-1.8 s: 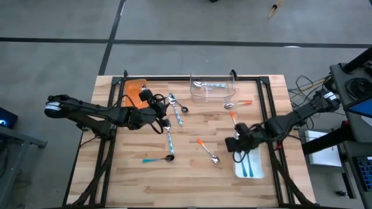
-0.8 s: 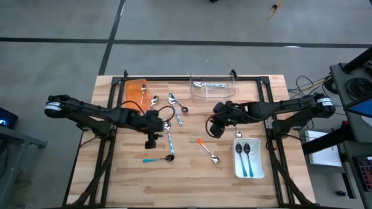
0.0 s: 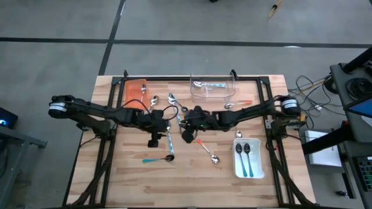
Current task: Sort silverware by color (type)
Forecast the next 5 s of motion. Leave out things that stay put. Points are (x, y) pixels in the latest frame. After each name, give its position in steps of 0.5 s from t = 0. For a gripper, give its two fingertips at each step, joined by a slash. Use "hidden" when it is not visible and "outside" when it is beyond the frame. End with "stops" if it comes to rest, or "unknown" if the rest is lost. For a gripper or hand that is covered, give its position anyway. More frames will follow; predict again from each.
silver spoon with blue patterned handle: (170, 138) (170, 138) (170, 138) (170, 138) (170, 138) (170, 137) (170, 136) (172, 136) (173, 135) (175, 138) (180, 136)
robot's left gripper: (167, 131)/(166, 136) (157, 133)/(157, 138) (153, 133)/(154, 138) (156, 131)/(156, 136) (160, 126)/(160, 130) (160, 124)/(160, 129) (160, 124)/(160, 128) (161, 124)/(161, 128) (161, 123)/(161, 128) (161, 123)/(161, 128) (164, 120)/(164, 125)
robot's right gripper: (179, 124)/(180, 122) (172, 125)/(173, 122) (170, 128)/(172, 126) (168, 132)/(172, 128) (167, 133)/(171, 128) (167, 133)/(171, 128) (167, 135)/(172, 130) (170, 137)/(173, 131) (173, 138)/(175, 134) (173, 137)/(174, 136) (176, 137)/(176, 136)

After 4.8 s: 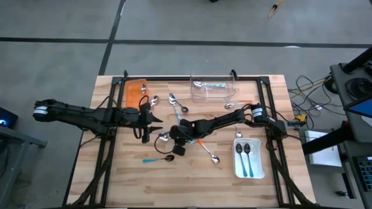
silver spoon with blue patterned handle: (177, 139) (185, 129) (198, 105) (210, 83) (213, 81) (211, 84) (210, 85) stops
robot's left gripper: (163, 122)/(163, 127) (165, 115)/(165, 120) stops
robot's right gripper: (174, 139)/(175, 138) (184, 130)/(184, 129) (196, 104)/(196, 104) (209, 79)/(210, 79) (212, 81)/(212, 81) (210, 84)/(210, 84) (208, 86)/(208, 86) stops

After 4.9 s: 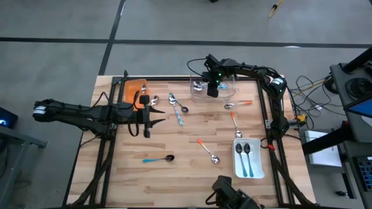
robot's left gripper: (165, 113)/(165, 118) (165, 113)/(165, 118) (165, 113)/(165, 118) (165, 113)/(165, 118) (165, 113)/(165, 118) (165, 113)/(165, 118) (165, 113)/(165, 118) (163, 119)/(164, 123) (167, 125)/(169, 129) (159, 139)/(159, 143) (153, 156)/(154, 159)
robot's right gripper: (208, 88)/(208, 88) (207, 89)/(207, 89) (206, 88)/(206, 88) (209, 91)/(209, 91) (208, 91)/(208, 90) (208, 89)/(209, 87) (203, 84)/(204, 83) (204, 95)/(205, 95) (206, 103)/(206, 103) stops

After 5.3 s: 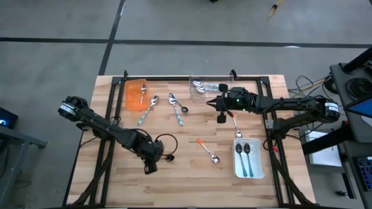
black spoon with teal handle: (159, 159) (159, 159) (159, 159) (159, 159) (160, 158) (162, 148) (165, 136) (170, 127) (176, 117) stops
robot's left gripper: (154, 158)/(155, 162) (156, 161)/(157, 167) (156, 160)/(158, 167) (157, 157)/(158, 164) (158, 159)/(158, 160) (161, 149)/(161, 150) (166, 134)/(166, 134) (174, 115)/(174, 115) stops
robot's right gripper: (206, 103)/(206, 103) (205, 102)/(205, 101) (205, 102)/(205, 101) (205, 102)/(205, 101) (205, 102)/(205, 102) (203, 102)/(203, 102) (203, 102)/(203, 101) (199, 110)/(199, 109) (199, 109)/(199, 109) (198, 111)/(200, 107) (198, 110)/(200, 105)

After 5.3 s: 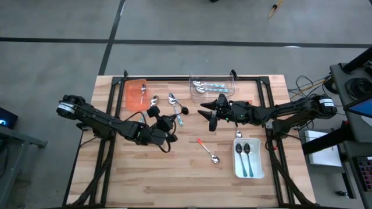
black spoon with teal handle: (176, 117) (176, 117) (176, 116) (174, 115) (172, 112) (169, 110) (169, 110) (172, 110) (186, 115) (196, 121) (197, 124)
robot's left gripper: (176, 115)/(176, 115) (176, 115)/(176, 115) (176, 115)/(176, 115) (174, 111)/(174, 111) (171, 107)/(171, 107) (170, 105)/(170, 105) (170, 105)/(170, 105) (171, 106)/(171, 106) (177, 114)/(179, 117) (189, 126)/(190, 131) (192, 119)/(193, 124)
robot's right gripper: (198, 110)/(200, 105) (197, 110)/(199, 105) (188, 111)/(191, 105) (183, 110)/(186, 104) (184, 108)/(187, 102) (182, 107)/(185, 101) (172, 103)/(176, 97) (175, 100)/(175, 100) (183, 105)/(183, 105) (192, 119)/(192, 119) (192, 120)/(192, 119)

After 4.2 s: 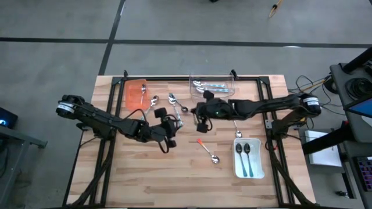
robot's left gripper: (180, 120)/(182, 125) (190, 121)/(191, 126) (193, 118)/(194, 123) (195, 118)/(195, 120) (195, 120)/(195, 120) (194, 120)/(194, 120) (190, 115)/(190, 115) (187, 108)/(187, 108) (186, 107)/(186, 107) (187, 109)/(187, 109) (189, 111)/(189, 111)
robot's right gripper: (191, 111)/(191, 111) (192, 119)/(192, 119) (192, 119)/(192, 119) (192, 121)/(192, 121) (192, 121)/(192, 121) (192, 123)/(192, 118) (193, 117)/(194, 110) (193, 116)/(197, 110) (189, 116)/(192, 111) stops

